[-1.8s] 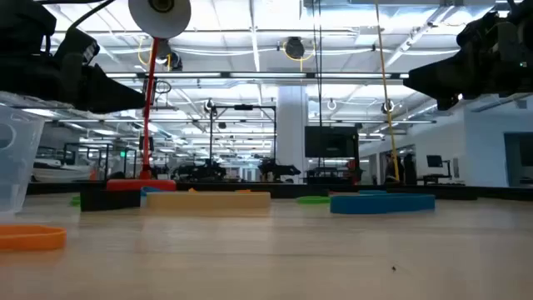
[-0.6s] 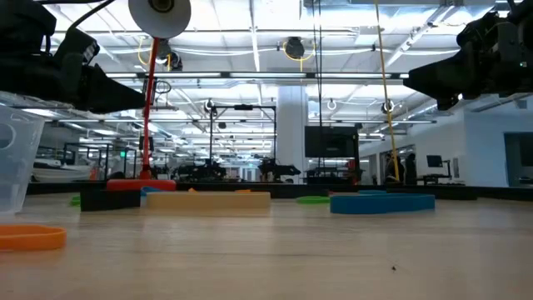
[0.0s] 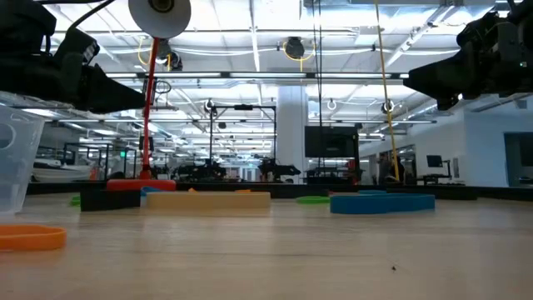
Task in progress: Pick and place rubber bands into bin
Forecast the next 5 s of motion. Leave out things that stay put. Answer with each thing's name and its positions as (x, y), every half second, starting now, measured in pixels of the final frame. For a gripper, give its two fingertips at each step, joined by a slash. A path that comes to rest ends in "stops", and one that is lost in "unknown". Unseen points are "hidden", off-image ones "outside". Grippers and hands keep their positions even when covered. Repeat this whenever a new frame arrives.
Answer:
green rubber band: (98, 200) (98, 200) (98, 200) (98, 200) (98, 200) (98, 200) (98, 200) (98, 200) (97, 200) (102, 197) (114, 168)
robot's left gripper: (147, 102)/(145, 97) (147, 102)/(145, 97) (147, 101)/(146, 95) (150, 81)/(145, 70) (155, 59)/(146, 39) (172, 86)/(162, 73) (123, 172)/(121, 168) (111, 196)/(111, 196) (107, 210)/(107, 211) (111, 206)/(111, 206) (133, 167)/(133, 167)

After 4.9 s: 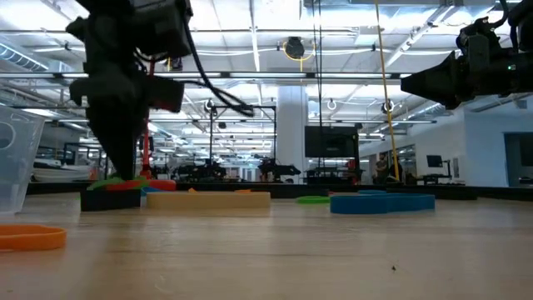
green rubber band: (118, 182) (87, 73) (39, 36) (3, 61) hidden hidden hidden hidden hidden hidden hidden
robot's left gripper: (129, 178)/(129, 178) (121, 56)/(121, 55) (22, 20)/(22, 19) outside outside outside outside outside (51, 10)/outside outside outside
robot's right gripper: (403, 86)/(403, 90) (403, 87)/(402, 91) (403, 88)/(402, 92) (403, 88)/(402, 91) (403, 87)/(402, 92) (403, 87)/(402, 92) (403, 87)/(402, 92) (403, 88)/(402, 92) (401, 74)/(401, 77) stops

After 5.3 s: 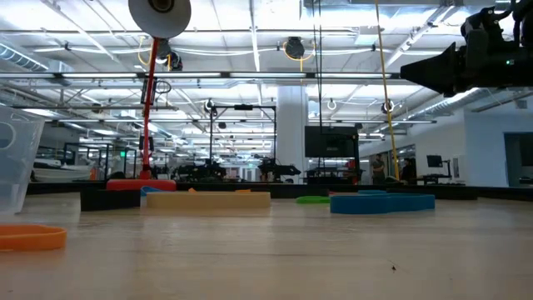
robot's left gripper: outside outside outside (168, 106)/(164, 86) (118, 161)/(120, 157) (128, 162)/(131, 159) (128, 161)/(129, 156) (126, 163)/(127, 154) (125, 180)/(127, 178) (107, 209)/(105, 213) (107, 210)/(106, 211)
robot's right gripper: (401, 74)/(401, 77) (401, 74)/(401, 77) (401, 74)/(401, 77) (401, 74)/(401, 77) (401, 77)/(401, 80) (400, 80)/(400, 83) (400, 81)/(400, 84) (400, 81)/(400, 84) (400, 82)/(399, 85) (398, 92)/(399, 94) (398, 91)/(399, 93)

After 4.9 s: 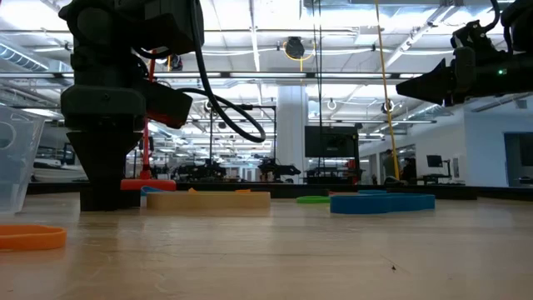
black rubber band: (110, 200) (110, 198) (142, 116) (87, 54) hidden hidden hidden hidden hidden hidden hidden
robot's left gripper: (107, 209)/(106, 212) (106, 211)/(106, 211) (152, 127)/(152, 127) (96, 30)/(96, 28) outside outside outside outside outside (113, 1)/outside (166, 29)/outside
robot's right gripper: (398, 91)/(399, 93) (397, 64)/(398, 70) (399, 55)/(397, 61) (399, 58)/(397, 64) stops

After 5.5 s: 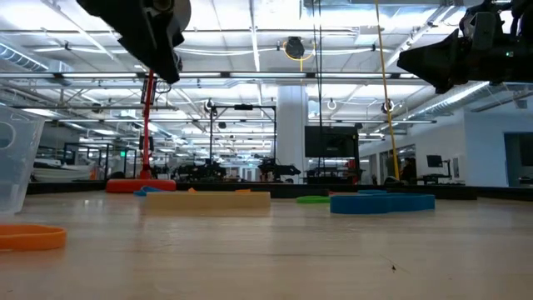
orange rubber band: (29, 238) (29, 238) (29, 238) (29, 238) (39, 222) (52, 203) (62, 188) hidden (37, 38) hidden hidden
robot's left gripper: (175, 81)/(150, 51) (120, 143)/(92, 134) (70, 199)/(22, 201) (58, 235)/(1, 248) (39, 245)/outside (37, 248)/(32, 249) (118, 99)/(117, 99) outside (4, 35)/(4, 35) outside outside

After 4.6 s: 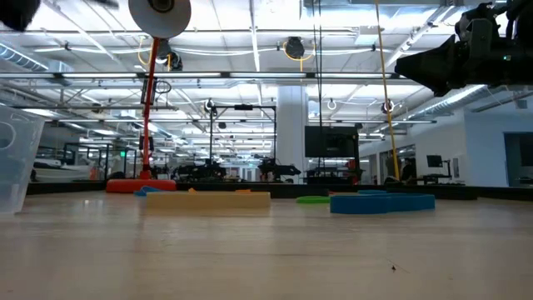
robot's left gripper: outside outside outside outside outside outside outside (218, 78)/(214, 60) (202, 162)/(196, 160) (196, 187)/(188, 189) (204, 191)/(200, 191)

